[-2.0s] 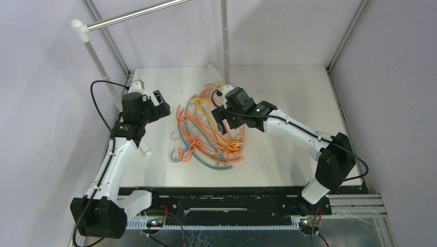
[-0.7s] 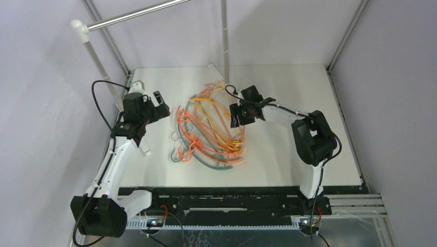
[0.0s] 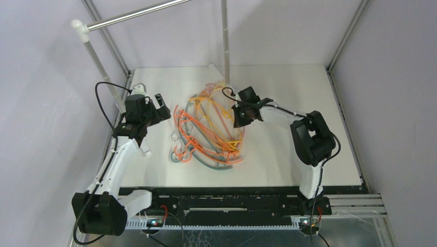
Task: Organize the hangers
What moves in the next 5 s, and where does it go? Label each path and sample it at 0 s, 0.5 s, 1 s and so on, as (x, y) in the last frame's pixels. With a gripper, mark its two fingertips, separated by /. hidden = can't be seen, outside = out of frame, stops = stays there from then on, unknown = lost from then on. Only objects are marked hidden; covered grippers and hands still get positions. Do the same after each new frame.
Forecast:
yellow-orange plastic hanger: (211, 124) (218, 90) (210, 77) (202, 84) (197, 80) (196, 74) (188, 64) (182, 44) (184, 40) (182, 37) (180, 34)
robot's left gripper: (150, 117)/(168, 110) (154, 116)/(172, 110) (172, 98)/(188, 92) (188, 89)/(202, 84) (191, 90)/(203, 85) (202, 74)/(202, 74) (196, 63)/(196, 63) (183, 38)/(183, 38) (185, 35)/(185, 35) (183, 29)/(183, 29) (180, 25)/(180, 25)
robot's right gripper: (236, 126)/(236, 126) (238, 90)/(238, 90) (229, 87)/(229, 87) (222, 94)/(222, 94) (216, 94)/(216, 94) (218, 91)/(220, 90) (249, 71)/(264, 67) (256, 73)/(271, 70) (257, 74)/(271, 72) stops

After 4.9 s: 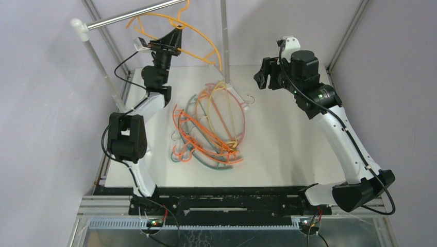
yellow-orange plastic hanger: (179, 34) (188, 31) (203, 30) (191, 34) (194, 34) (195, 35) (193, 33) (197, 31) (199, 30) (198, 32) (193, 34)
red-orange plastic hanger: (199, 135) (199, 135) (199, 135) (199, 135) (199, 135) (199, 135) (199, 135) (199, 135) (198, 135) (200, 135) (201, 115)
robot's left gripper: (180, 26)/(180, 26) (192, 28)/(192, 28) (207, 36)/(207, 24) (198, 49)/(199, 36) (176, 40)/(175, 30) (165, 72)/(174, 63) (157, 105)/(170, 96) (155, 119)/(169, 109) (154, 124)/(169, 115) (153, 128)/(168, 118) (150, 122)/(165, 112)
robot's right gripper: (256, 76)/(270, 74) (258, 76)/(272, 74) (260, 75)/(275, 74) (259, 77)/(276, 75) (253, 80)/(270, 78) (243, 90)/(258, 85) (210, 130)/(217, 123) (206, 150)/(211, 144) (206, 152)/(210, 147) (208, 154)/(208, 154) (204, 129)/(204, 129)

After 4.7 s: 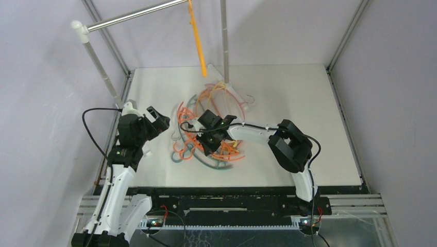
yellow-orange plastic hanger: (197, 34) (191, 34) (192, 35) (193, 35) (192, 34) (197, 34) (198, 34) (197, 34) (201, 33) (204, 29) (207, 25)
red-orange plastic hanger: (201, 134) (201, 103) (193, 97) (185, 92) (179, 63) (187, 48) (188, 40) (186, 40) (190, 43) (189, 46) (189, 48)
robot's left gripper: (153, 128)/(168, 118) (148, 118)/(163, 109) (148, 118)/(163, 108) (146, 118)/(160, 108) (145, 118)/(159, 107) (145, 118)/(160, 108) (145, 118)/(161, 108) (146, 116)/(161, 107) (147, 114)/(163, 105) stops
robot's right gripper: (207, 152)/(207, 152) (202, 123)/(202, 123) (194, 121)/(194, 121) (189, 111)/(189, 111) (181, 86)/(181, 86) (174, 72)/(174, 72) (178, 52)/(178, 52) (173, 58)/(173, 58) (185, 64)/(185, 64) (199, 64)/(199, 64) (192, 66)/(192, 66)

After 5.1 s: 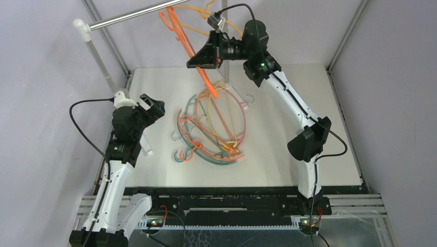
yellow-orange plastic hanger: (208, 24) (212, 24) (215, 24) (217, 21) (228, 20) (224, 18) (223, 24) stops
red-orange plastic hanger: (189, 49) (188, 44) (187, 39) (191, 34) (194, 33) (200, 32) stops
robot's left gripper: (147, 111)/(162, 102) (146, 112)/(162, 102) (147, 112)/(162, 103) (147, 114)/(163, 105) (148, 115)/(163, 106) (147, 116)/(163, 106) (149, 116)/(165, 107) (152, 119)/(168, 109) (153, 130)/(169, 121) stops
robot's right gripper: (188, 64)/(188, 64) (180, 58)/(180, 58) (181, 49)/(181, 49) (184, 39)/(184, 39) (191, 33)/(192, 41) (204, 36)/(209, 46) (237, 73)/(250, 76) (214, 133)/(227, 120) (210, 154)/(214, 148) (208, 160)/(212, 155) (212, 156)/(212, 156)

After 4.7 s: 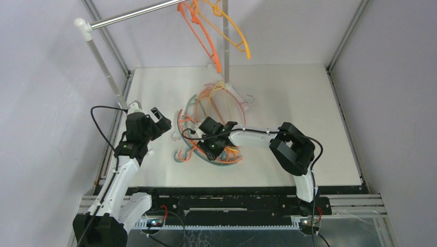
red-orange plastic hanger: (203, 141) (203, 127) (204, 123) (205, 124) (196, 119) (195, 121) (200, 119) (198, 115) (193, 107) (193, 103) (190, 105)
teal plastic hanger: (200, 143) (203, 134) (202, 132) (199, 136) stops
pale yellow hanger: (221, 117) (220, 117) (217, 117) (214, 117) (207, 119) (203, 121) (204, 122) (203, 122) (201, 122) stops
peach hanger: (212, 121) (211, 120) (208, 120) (203, 119) stops
robot's left gripper: (154, 130)/(169, 121) (155, 131)/(170, 122) (157, 119)/(169, 109) (157, 121)/(168, 111) (156, 123)/(167, 113) (155, 125)/(166, 115) (154, 127)/(166, 116) (155, 127)/(166, 116) (154, 127)/(166, 116) (163, 122)/(174, 112) (176, 111)/(185, 102)
robot's right gripper: (210, 158)/(214, 154) (211, 151)/(211, 151) (198, 116)/(198, 116) (206, 130)/(206, 130) (195, 113)/(195, 113) (202, 132)/(202, 132) (206, 115)/(206, 115) (209, 103)/(209, 103) (194, 114)/(194, 114) (195, 101)/(195, 101) (189, 104)/(189, 104)

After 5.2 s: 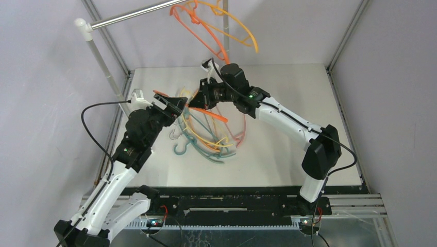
red-orange plastic hanger: (189, 106) (191, 97) (190, 85) (170, 84) (149, 60) (145, 50) (147, 48) (165, 79) (179, 98) stops
robot's left gripper: (176, 108)/(186, 98) (182, 100)/(191, 92) (188, 88)/(188, 88) (167, 87)/(167, 87) (145, 58)/(145, 58) (145, 49)/(145, 49) (144, 44)/(144, 44) (147, 48)/(154, 45) (137, 47)/(151, 42) (169, 101)/(178, 99) (187, 104)/(195, 103)
robot's right gripper: (189, 105)/(189, 105) (190, 104)/(190, 104) (190, 104)/(190, 104) (198, 95)/(202, 91) (204, 89)/(209, 85) (213, 81)/(218, 79) (218, 83)/(222, 81) (220, 86)/(225, 85) (222, 94)/(228, 92) (228, 99)/(235, 97) (236, 101)/(243, 100)

